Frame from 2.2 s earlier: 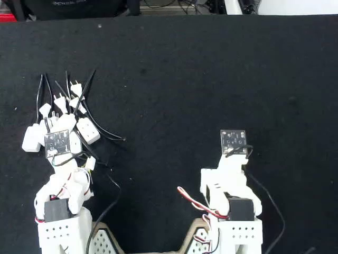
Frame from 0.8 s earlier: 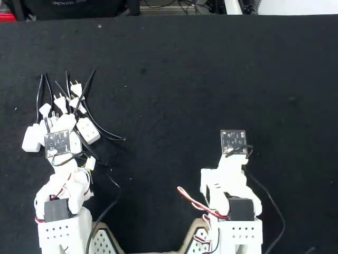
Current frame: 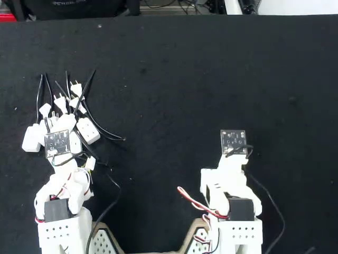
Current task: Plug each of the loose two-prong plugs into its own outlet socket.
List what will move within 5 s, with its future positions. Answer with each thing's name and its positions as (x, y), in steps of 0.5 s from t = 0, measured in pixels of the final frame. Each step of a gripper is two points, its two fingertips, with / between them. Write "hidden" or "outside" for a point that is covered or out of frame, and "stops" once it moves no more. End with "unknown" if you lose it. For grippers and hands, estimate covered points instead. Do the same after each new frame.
left gripper: (74, 157)/(80, 158) (74, 157)/(80, 158) (73, 157)/(79, 157) (58, 151)/(65, 150) (3, 138)/(15, 125) (28, 129)/(49, 115) (52, 132)/(78, 127) (56, 132)/(84, 130) (55, 128)/(81, 132) (60, 125)/(84, 131) (68, 123)/(87, 130)
right gripper: (224, 154)/(231, 154) (224, 154)/(231, 154) (224, 154)/(231, 154) (224, 147)/(232, 147) (228, 113)/(247, 112) (202, 98)/(222, 92) (175, 121)/(195, 112) (165, 133)/(185, 123) stops

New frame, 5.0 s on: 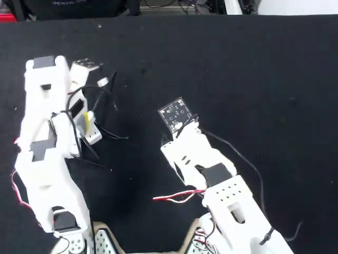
white outlet socket with black cord: hidden (126, 134) (140, 141) (150, 146) (164, 151) (181, 156) (182, 156) (182, 157) (180, 153) stops
left gripper: (68, 123)/(87, 130) (121, 128)/(141, 134) (117, 124)/(141, 131) (121, 130)/(147, 133) (134, 138)/(159, 138) (158, 140)/(176, 140) (159, 131)/(181, 130) (150, 135)/(174, 130) (129, 145)/(155, 135) (115, 148)/(140, 139) (103, 149)/(126, 143)
right gripper: (164, 134)/(184, 125) (204, 113)/(226, 112) (205, 113)/(227, 112) (212, 111)/(234, 111) (221, 110)/(243, 112) (232, 110)/(252, 113) (233, 110)/(254, 114) (233, 110)/(254, 114) (233, 110)/(254, 114) (213, 126)/(230, 123) (187, 146)/(201, 134)

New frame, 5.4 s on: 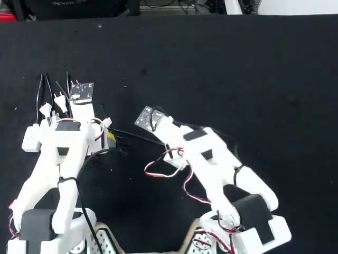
white outlet socket with black cord: (178, 153) (187, 155) (176, 154) (176, 155) stops
white two-prong plug with black cord: (77, 90) (77, 90) (77, 90) (77, 90) (77, 90) (77, 90) (80, 88) (87, 85) (133, 103) stops
white two-prong plug with black cord: hidden (78, 102) (78, 102) (78, 102) (78, 102) (78, 102) (80, 99) (84, 93) (126, 110) (118, 113) (119, 113)
left gripper: (94, 150)/(115, 146) (85, 152)/(105, 146) (77, 147)/(99, 140) (40, 132)/(61, 122) (49, 110)/(70, 103) (64, 99)/(85, 94) (71, 98)/(89, 93) (78, 89)/(92, 83) (125, 101)/(138, 101) (112, 107)/(132, 107) (104, 119)/(125, 117)
right gripper: (167, 162)/(177, 143) (183, 165)/(185, 146) (174, 165)/(177, 146) (165, 160)/(176, 142) (171, 146)/(186, 134) (176, 136)/(194, 129) (176, 136)/(194, 129) (176, 136)/(194, 129) (190, 120)/(211, 116) stops

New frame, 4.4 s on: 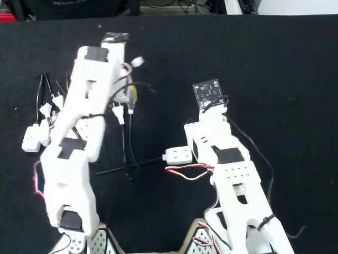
white two-prong plug with black cord: (118, 113) (119, 113) (119, 113) (105, 111) (118, 120) hidden (198, 145) (202, 140) (206, 135) (210, 130) hidden
left gripper: (115, 104)/(134, 104) (102, 120)/(125, 117) (110, 117)/(125, 115) (101, 113)/(114, 110) (113, 119)/(128, 117) (178, 142)/(190, 138) (140, 123)/(170, 121) (128, 124)/(155, 122) (115, 126)/(141, 123) (102, 128)/(127, 124) (103, 130)/(127, 126)
right gripper: (190, 119)/(211, 116) (190, 119)/(211, 116) (190, 119)/(211, 116) (190, 119)/(211, 116) (189, 119)/(210, 117) (222, 119)/(243, 126) (212, 119)/(233, 124) (209, 123)/(227, 125) (207, 127)/(222, 127) (205, 131)/(216, 129) (218, 123)/(226, 113)

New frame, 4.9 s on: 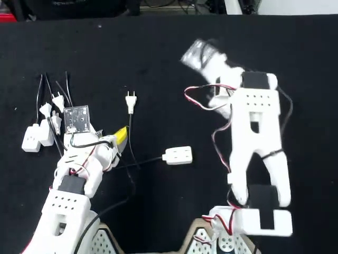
right gripper: (221, 116)/(229, 106) (210, 143)/(217, 133) (205, 156)/(211, 146) (204, 157)/(211, 147) (209, 156)/(217, 144) (216, 154)/(225, 141) (219, 150)/(230, 138) (220, 147)/(231, 134) (213, 149)/(222, 135) (214, 157)/(222, 142) (221, 159)/(230, 144)

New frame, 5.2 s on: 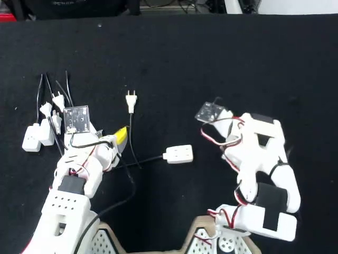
left gripper: (103, 130)/(127, 126) (103, 130)/(127, 126) (103, 130)/(127, 126) (109, 131)/(133, 129) (115, 132)/(138, 132) (114, 125)/(136, 126) (116, 127)/(140, 126) (115, 126)/(139, 125) (114, 125)/(139, 124) (109, 127)/(134, 125) (102, 131)/(127, 126)
right gripper: (223, 159)/(233, 144) (222, 157)/(232, 143) (170, 153)/(183, 139) (151, 147)/(165, 134) (145, 150)/(159, 137) (138, 154)/(153, 140) (135, 155)/(149, 139) (136, 150)/(150, 137) (138, 146)/(150, 135) (150, 142)/(163, 132) (165, 138)/(179, 129)

